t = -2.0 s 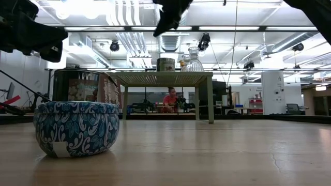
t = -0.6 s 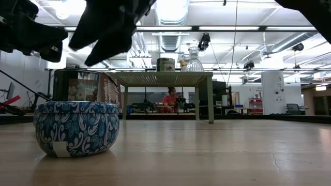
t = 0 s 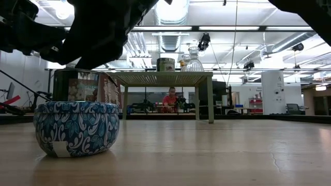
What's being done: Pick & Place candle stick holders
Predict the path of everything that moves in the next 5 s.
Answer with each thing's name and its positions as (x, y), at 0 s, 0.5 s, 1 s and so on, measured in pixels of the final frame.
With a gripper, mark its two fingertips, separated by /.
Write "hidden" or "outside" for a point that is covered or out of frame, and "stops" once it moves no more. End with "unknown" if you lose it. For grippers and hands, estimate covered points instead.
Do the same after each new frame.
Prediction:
glass candle jar with floral label and tag: (78, 101) (74, 101) (74, 101) (74, 101) (75, 101) (79, 96) (86, 71) (108, 35) (137, 39) (147, 48) (156, 57)
robot's right gripper: (61, 60)/(75, 72) (65, 64)/(78, 76) (65, 74)/(78, 84) (63, 81)/(77, 90) (62, 84)/(75, 91) (65, 78)/(78, 87) (68, 50)/(79, 64) (96, 7)/(103, 26) (130, 29)/(137, 39) (144, 47)/(153, 53) (147, 51)/(155, 57)

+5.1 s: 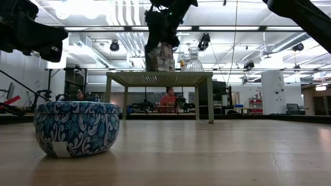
glass candle jar with floral label and tag: (158, 58) (159, 57) (163, 55) (168, 54) (166, 56) (166, 59) stops
robot's right gripper: (147, 52)/(155, 58) (148, 53)/(155, 58) (151, 41)/(158, 47) (157, 43)/(164, 48) (157, 46)/(165, 52) (156, 49)/(165, 54) (155, 51)/(165, 56) (153, 50)/(163, 54) (150, 38)/(160, 42) (162, 36)/(163, 37) (165, 51)/(165, 51)

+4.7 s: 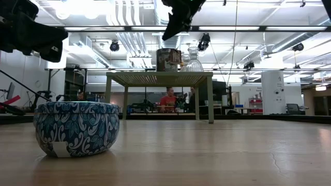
robot's right gripper: (162, 39)/(162, 39) (170, 55)/(170, 55) (168, 55)/(168, 55) (167, 54)/(167, 54) (166, 56)/(166, 56) (164, 57)/(164, 57) (163, 56)/(163, 56) (162, 55)/(162, 55) (141, 33)/(141, 33) outside outside

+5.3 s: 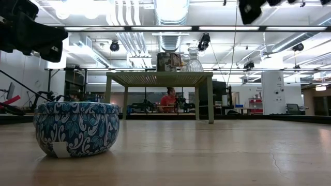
robot's left gripper: (66, 36)/(64, 34) (66, 36)/(64, 34) (68, 14)/(66, 12) outside (81, 0)/outside (29, 23)/outside outside outside outside outside outside
robot's right gripper: outside (258, 19)/(258, 19) (265, 30)/(265, 30) (261, 52)/(261, 52) (256, 55)/(256, 55) (257, 59)/(257, 59) (257, 61)/(257, 61) stops

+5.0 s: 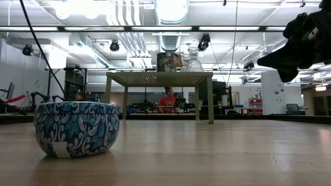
glass candle jar with floral label and tag: hidden hidden hidden hidden hidden hidden hidden hidden hidden (15, 31) (83, 45)
robot's left gripper: outside outside outside outside outside outside outside outside outside outside (101, 37)/(92, 20)

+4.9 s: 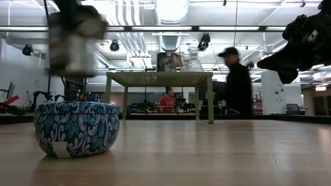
glass candle jar with floral label and tag: (72, 47) (126, 41) (128, 48) (131, 56) (130, 60) stops
robot's left gripper: (87, 41)/(72, 22) (126, 36)/(129, 28) (129, 51)/(135, 45) (132, 54)/(138, 49) (133, 54)/(139, 50) (128, 32)/(134, 30) (110, 38)/(117, 42) (92, 55)/(95, 65) (96, 57)/(96, 58) (109, 65)/(110, 66) (121, 60)/(121, 60)

